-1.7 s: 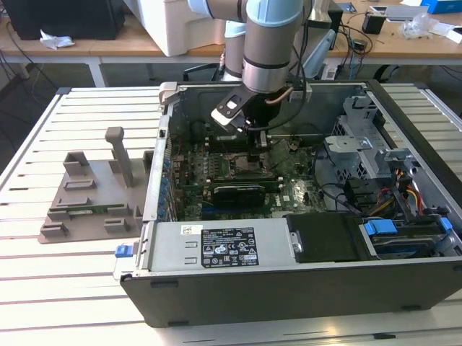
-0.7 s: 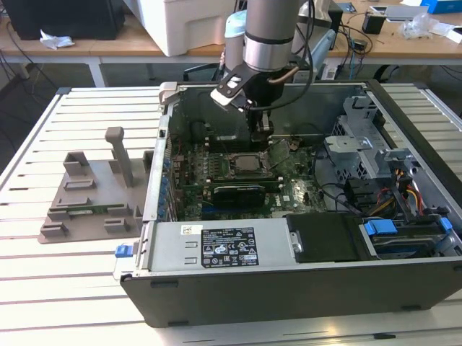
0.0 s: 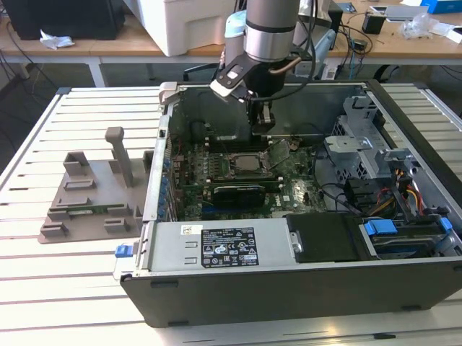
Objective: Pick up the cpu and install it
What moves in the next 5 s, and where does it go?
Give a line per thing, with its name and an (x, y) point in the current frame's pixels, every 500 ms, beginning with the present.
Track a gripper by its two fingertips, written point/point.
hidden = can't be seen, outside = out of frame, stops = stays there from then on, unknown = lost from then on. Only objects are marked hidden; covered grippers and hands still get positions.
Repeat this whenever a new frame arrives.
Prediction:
gripper: (254, 141)/(254, 141) (254, 135)/(254, 135) (255, 130)/(255, 130) (255, 125)/(255, 125) (255, 125)/(255, 125) (265, 125)/(265, 125) (277, 126)/(277, 126) (294, 127)/(293, 127) (297, 133)/(297, 132) (301, 137)/(301, 137) (302, 142)/(302, 141)

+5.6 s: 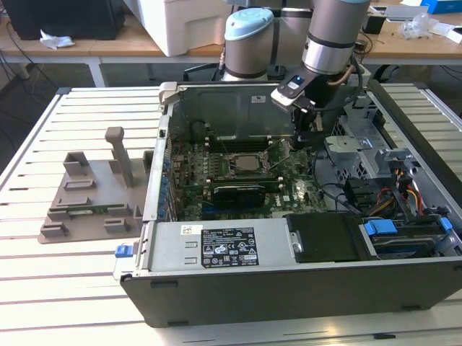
metal CPU socket cover plate: (278, 154) (277, 153) (274, 152) (271, 150) (268, 150) (263, 150) (258, 151) (251, 159) (248, 161) stops
gripper: (297, 148)/(296, 148) (291, 149)/(291, 149) (287, 149)/(287, 149) (283, 149)/(283, 149) (278, 149)/(278, 149) (273, 149)/(273, 149) (268, 150)/(268, 149) (264, 150)/(263, 150) (258, 150)/(258, 150) (253, 153)/(253, 153) (246, 155)/(246, 155)

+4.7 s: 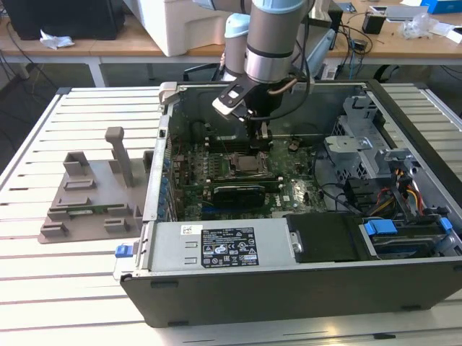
gripper: (250, 154)/(250, 154) (245, 156)/(245, 156) (239, 159)/(239, 159) (235, 162)/(235, 162) (238, 162)/(238, 162) (246, 161)/(246, 160) (249, 150)/(249, 150) (250, 138)/(250, 138) (251, 133)/(251, 133) stops

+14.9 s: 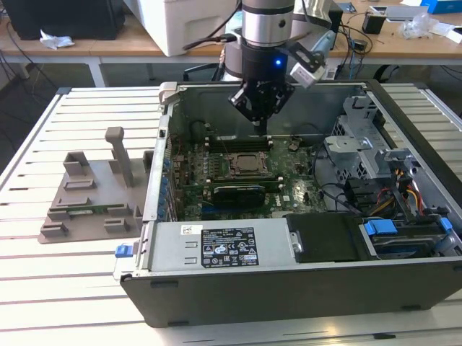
gripper: (260, 134)/(260, 135) (259, 133)/(259, 133) (259, 133)/(258, 133) (255, 134)/(255, 134) (244, 134)/(244, 134) (230, 134)/(230, 134) (214, 131)/(214, 131) (212, 131)/(211, 131) (213, 132)/(212, 132) (217, 133)/(216, 133) (220, 133)/(220, 133)

